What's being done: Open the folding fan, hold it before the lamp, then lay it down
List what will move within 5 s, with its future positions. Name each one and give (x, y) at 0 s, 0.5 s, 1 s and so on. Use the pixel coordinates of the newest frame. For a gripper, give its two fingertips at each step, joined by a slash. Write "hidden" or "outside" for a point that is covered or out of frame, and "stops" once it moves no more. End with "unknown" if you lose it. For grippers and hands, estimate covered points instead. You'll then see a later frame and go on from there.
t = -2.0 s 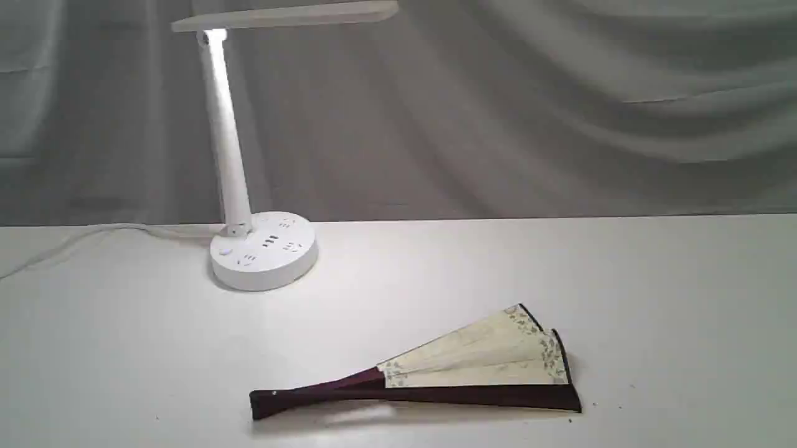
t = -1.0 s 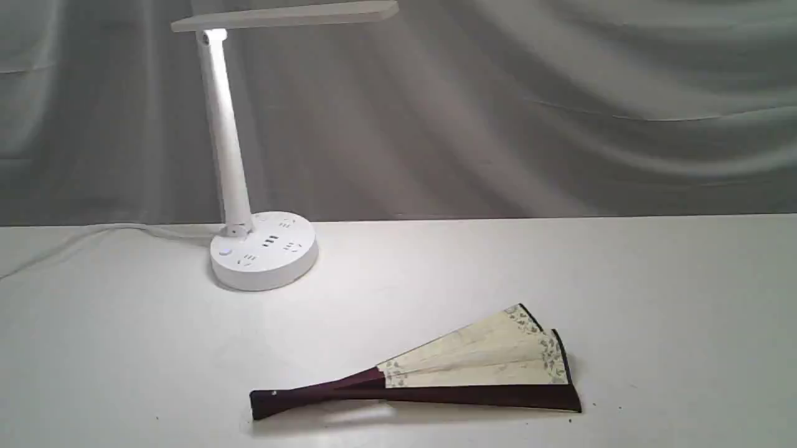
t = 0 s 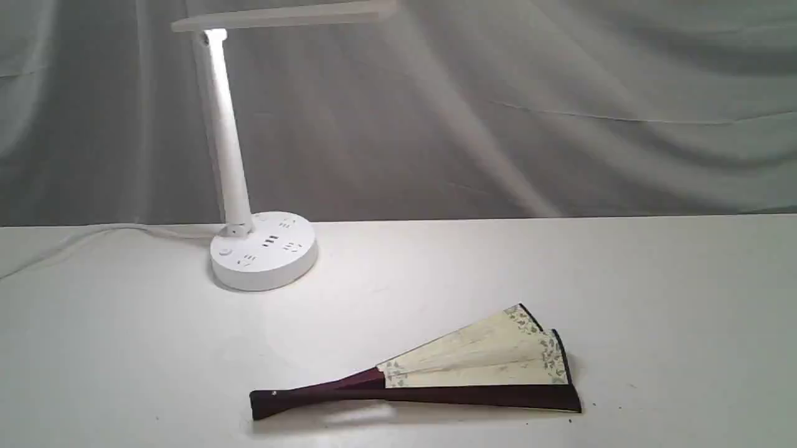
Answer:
folding paper fan: (451, 372) (451, 372) (451, 372) (451, 372) (451, 372) (461, 372) (482, 371) (498, 370) stops
robot's left gripper: outside outside (10, 332)/(61, 331) (185, 370)/(223, 384) (238, 377)/(285, 397) (274, 396)/(316, 425) (346, 437)/outside (373, 422)/(429, 427) (373, 426)/(430, 427) (265, 410)/(320, 425) (169, 439)/outside
robot's right gripper: outside outside (753, 346)/outside (728, 375)/(788, 385) (728, 387)/(788, 396) (730, 382)/(790, 391) (730, 381)/(790, 391) (713, 377)/(770, 394) (668, 381)/(718, 403) (617, 431)/outside outside

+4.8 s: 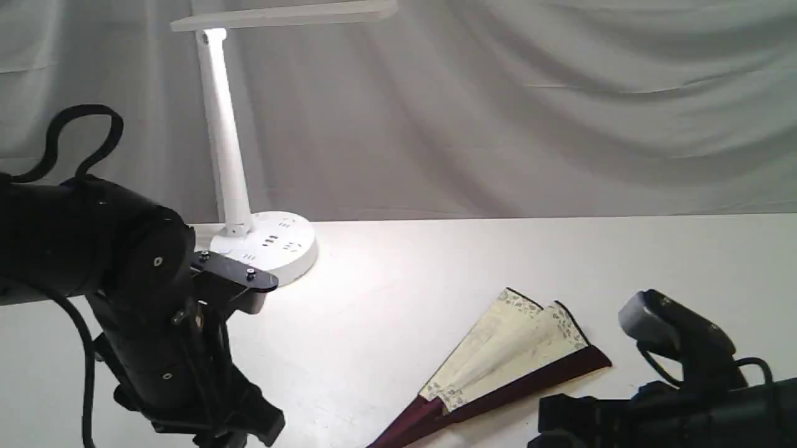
folding paper fan: (498, 370) (498, 370) (496, 368) (493, 367) (491, 366) (472, 359) (454, 352) (436, 345) (430, 332) (423, 320) (422, 316)
robot's left gripper: (188, 422)/outside outside outside outside outside outside outside (185, 439)/outside (213, 423)/(227, 428) (235, 277)/(235, 277) (206, 293)/(206, 293)
robot's right gripper: outside (460, 442)/outside (424, 412)/outside (455, 397)/(482, 437) (451, 387)/(474, 429) (455, 407)/(465, 426) (447, 406)/(453, 416) (438, 383)/(441, 388) (428, 375)/(430, 380) (427, 360)/(429, 365) (427, 353)/(429, 357)

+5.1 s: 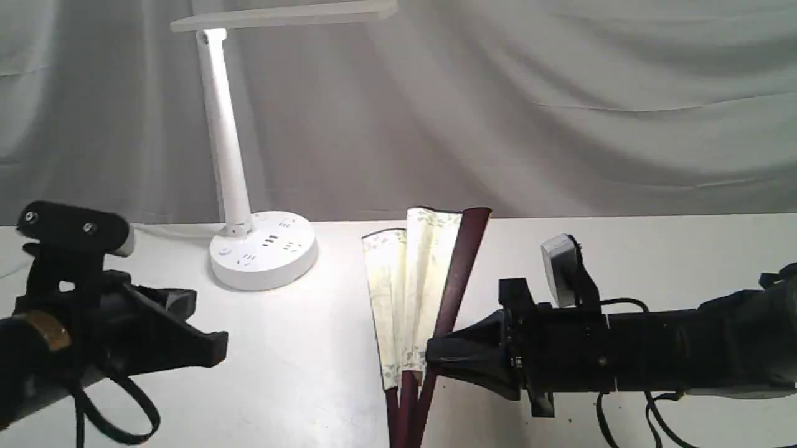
folding paper fan: (422, 316) (422, 316) (422, 316) (422, 316) (422, 316) (417, 318) (410, 320) (406, 324) (410, 339) (410, 331) (410, 317)
robot's left gripper: (197, 302)/(197, 302) (220, 330)/(246, 326) (339, 350)/(363, 327) (371, 342)/(374, 307) (368, 357)/(371, 322) (378, 333)/(380, 298) (384, 306)/(384, 273) (386, 300)/(386, 297) (393, 315)/(393, 314) (388, 304)/(388, 302) (380, 289)/(379, 288)
robot's right gripper: (427, 353)/(429, 357) (427, 353)/(429, 358) (427, 353)/(429, 358) (427, 353)/(429, 357) (427, 353)/(429, 357) (427, 353)/(429, 357) (412, 362)/(414, 366) (411, 359)/(413, 364) (406, 338)/(419, 366) (408, 310)/(421, 334) (420, 312)/(425, 319)

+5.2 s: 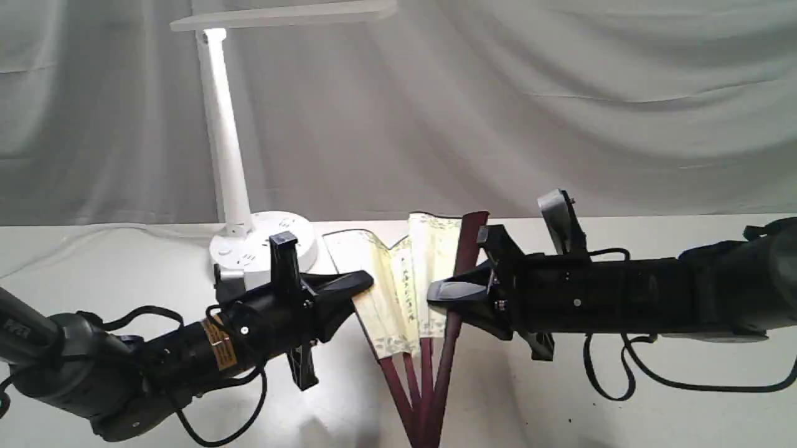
folding paper fan: (411, 311) (416, 277) (427, 243) (441, 216) (453, 216) (448, 238) (438, 253) (430, 255) (433, 238) (431, 230) (428, 217)
robot's left gripper: (371, 279)/(371, 278) (349, 255)/(348, 254) (330, 213)/(330, 211) (318, 189)/(318, 187) (312, 184)/(312, 182) (275, 240)/(274, 238) (254, 245)/(253, 243) (249, 236)/(248, 234) (245, 229)/(244, 226) (243, 227)/(243, 225) (232, 200)/(231, 197)
robot's right gripper: (429, 294)/(433, 301) (468, 256)/(472, 265) (508, 237)/(510, 246) (551, 224)/(552, 233) (575, 228)/(575, 236) (590, 273)/(590, 282) (588, 315)/(588, 325) (591, 321)/(591, 330) (596, 299)/(596, 308) (596, 298)/(596, 307) (598, 286)/(597, 297)

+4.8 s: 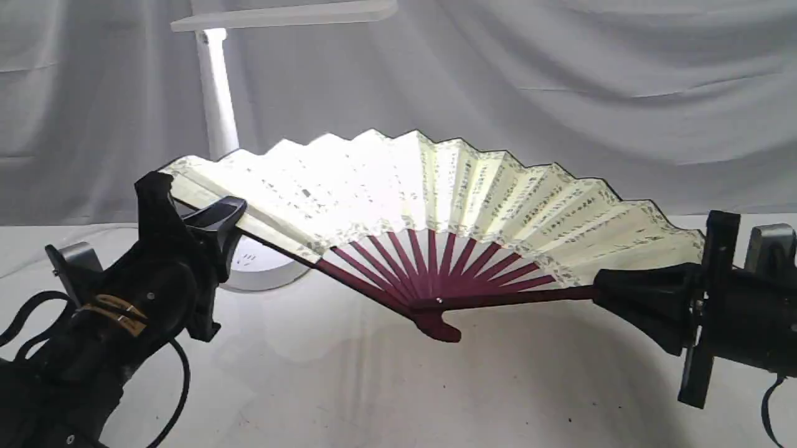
folding paper fan: (428, 218) (427, 215) (426, 202) (416, 157) (394, 120) (386, 106) (386, 106) (386, 107) (385, 115) (389, 127) (393, 219)
robot's left gripper: (234, 203)/(233, 200) (232, 200)/(231, 197) (230, 199)/(229, 197) (204, 171)/(202, 169) (178, 136)/(176, 134) (172, 132)/(171, 130) (172, 132)/(171, 130) (173, 133)/(171, 130) (173, 137)/(172, 134) (179, 150)/(177, 148) (192, 232)/(191, 229)
robot's right gripper: (598, 287)/(597, 297) (598, 286)/(597, 297) (600, 276)/(600, 287) (603, 203)/(602, 214) (569, 154)/(568, 165) (567, 138)/(567, 150) (567, 138)/(567, 150) (567, 138)/(567, 150) (564, 148)/(563, 159) (564, 154)/(563, 166) (556, 248)/(556, 258)

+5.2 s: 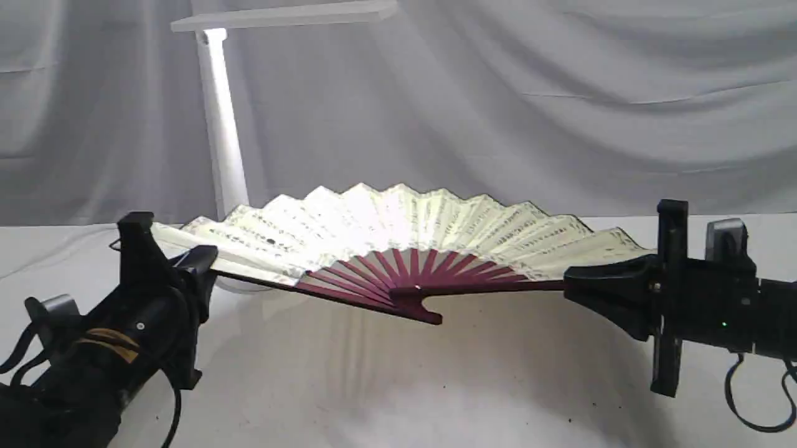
folding paper fan: (395, 250) (459, 305) (490, 325) (533, 326) (530, 347) stops
robot's left gripper: (203, 249)/(202, 246) (267, 316)/(267, 314) (292, 349)/(292, 345) (287, 370)/(276, 313) (313, 374)/(307, 316) (313, 376)/(315, 327) (256, 406)/(271, 361) outside/(219, 424) (140, 435)/(180, 413) (129, 426)/(129, 426) (42, 433)/(42, 433)
robot's right gripper: (566, 273)/(566, 284) (640, 327)/(640, 336) (667, 350)/(667, 358) (683, 351)/(686, 374) (682, 378)/(701, 429) (682, 385)/(703, 437) (706, 369)/(735, 420) (690, 401)/(727, 447) (624, 398)/(664, 426) (600, 371)/(647, 381) (622, 371)/(668, 374)

